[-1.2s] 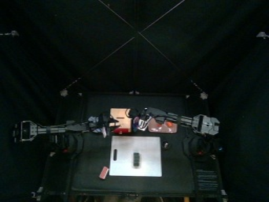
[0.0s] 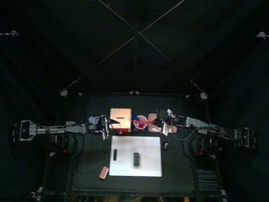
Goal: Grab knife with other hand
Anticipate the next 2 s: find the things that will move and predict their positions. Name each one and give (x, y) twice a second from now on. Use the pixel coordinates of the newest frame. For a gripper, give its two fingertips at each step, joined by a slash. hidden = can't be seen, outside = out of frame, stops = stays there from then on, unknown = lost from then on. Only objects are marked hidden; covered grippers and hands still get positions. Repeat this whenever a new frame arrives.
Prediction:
red plastic knife: (145, 121) (144, 130) (142, 139) (141, 139) (140, 140)
left gripper: (121, 127)/(120, 123) (125, 136)/(123, 129) (128, 145)/(126, 135) (129, 143)/(127, 137) (130, 141)/(129, 139)
right gripper: (152, 123)/(152, 121) (150, 131)/(150, 129) (149, 140)/(149, 137) (147, 140)/(148, 138) (146, 141)/(146, 139)

